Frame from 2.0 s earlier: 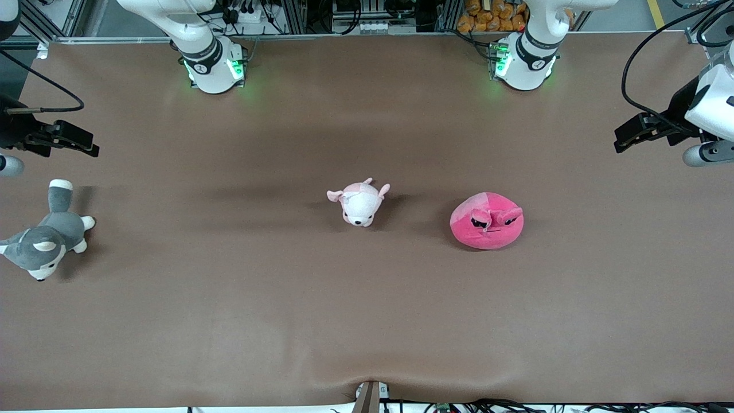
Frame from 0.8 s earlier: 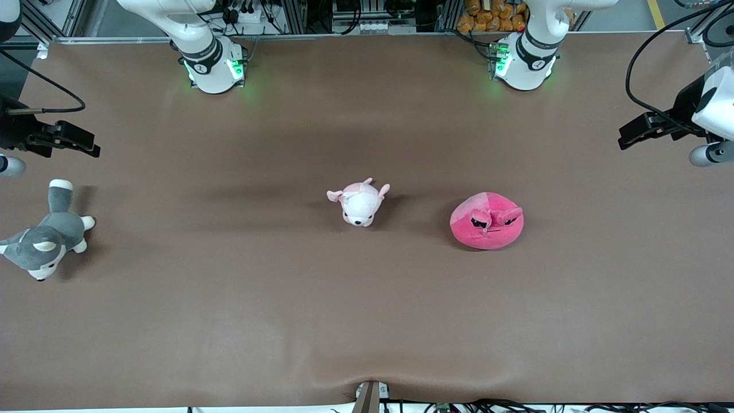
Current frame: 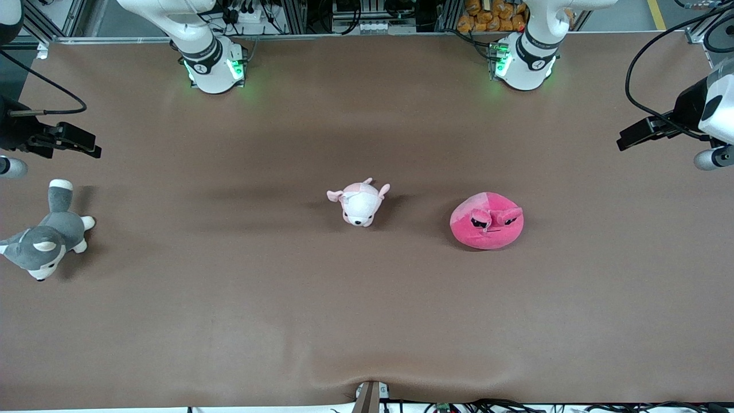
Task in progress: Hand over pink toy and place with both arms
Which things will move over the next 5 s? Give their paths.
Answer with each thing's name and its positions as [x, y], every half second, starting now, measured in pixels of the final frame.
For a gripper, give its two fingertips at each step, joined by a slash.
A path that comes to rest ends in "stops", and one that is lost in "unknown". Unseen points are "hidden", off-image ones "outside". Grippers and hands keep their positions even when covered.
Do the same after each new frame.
robot's left gripper: [624, 148]/[668, 135] [621, 150]/[664, 135] [611, 159]/[647, 135] [584, 177]/[603, 142] [558, 199]/[567, 161] [551, 217]/[549, 180] [533, 234]/[526, 198] [521, 236]/[513, 202] [510, 232]/[504, 203] [509, 227]/[504, 207] [507, 220]/[506, 215]
robot's right gripper: [53, 154]/[98, 154] [54, 154]/[98, 154] [54, 154]/[98, 154] [55, 155]/[99, 155] [55, 155]/[99, 155] [56, 155]/[100, 155] [56, 156]/[100, 155] [56, 156]/[100, 156] [58, 157]/[101, 156] [61, 158]/[104, 158] [108, 173]/[144, 173]

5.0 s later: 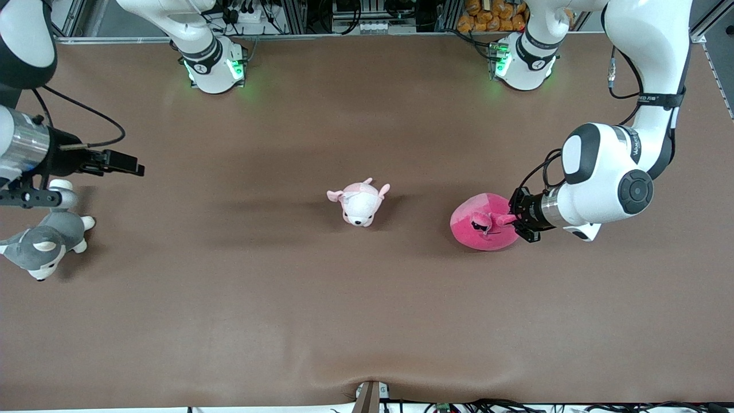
bright pink round plush toy: [486, 221] [467, 219] [449, 216] [412, 215] [364, 217] [332, 216] [323, 212] [319, 210] [319, 210] [306, 210] [250, 208]
robot's left gripper: [507, 220]/[505, 215] [510, 220]/[509, 215] [481, 213]/[480, 208] [414, 189]/[413, 184] [361, 202]/[359, 197] [337, 197]/[335, 192] [330, 196]/[328, 192] [324, 192]/[322, 188] [324, 193]/[322, 188] [325, 197]/[321, 186] [370, 214]/[361, 172]
robot's right gripper: [106, 172]/[143, 172] [140, 191]/[171, 192] [176, 212]/[204, 215] [190, 216]/[217, 217] [230, 207]/[248, 214] [254, 193]/[268, 214] [269, 190]/[279, 216] [287, 187]/[299, 212] [300, 191]/[305, 200] [297, 196]/[299, 200] [255, 199]/[256, 202]

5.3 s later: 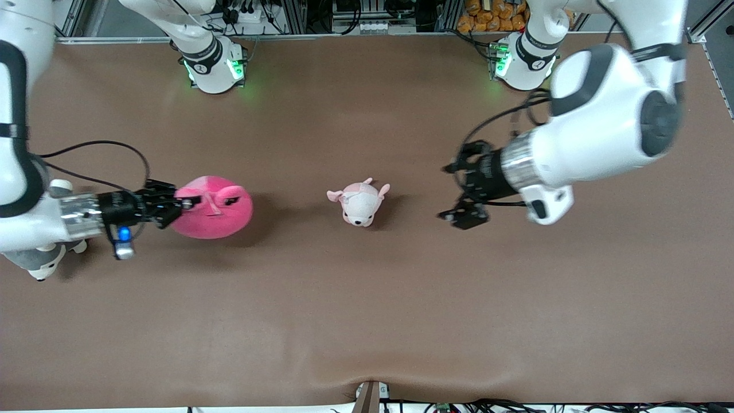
bright pink round plush toy: [212, 208] [201, 207] [197, 209] [194, 214] stops
robot's left gripper: [444, 212]/[449, 169] [535, 193]/[561, 161] [570, 182]/[608, 163] [602, 165]/[646, 154] [604, 140]/[648, 130] [600, 131]/[645, 120] [611, 130]/[657, 119] [611, 131]/[657, 120] [610, 132]/[656, 121] [616, 133]/[663, 121] [619, 125]/[666, 114]
robot's right gripper: [199, 193]/[200, 197] [172, 191]/[172, 194] [177, 195]/[178, 197] [161, 197]/[163, 212] [131, 199]/[145, 211] [125, 209]/[154, 212] [110, 200]/[147, 196] [81, 181]/[122, 177] [60, 144]/[103, 145] [42, 132]/[88, 132] [39, 131]/[88, 132]

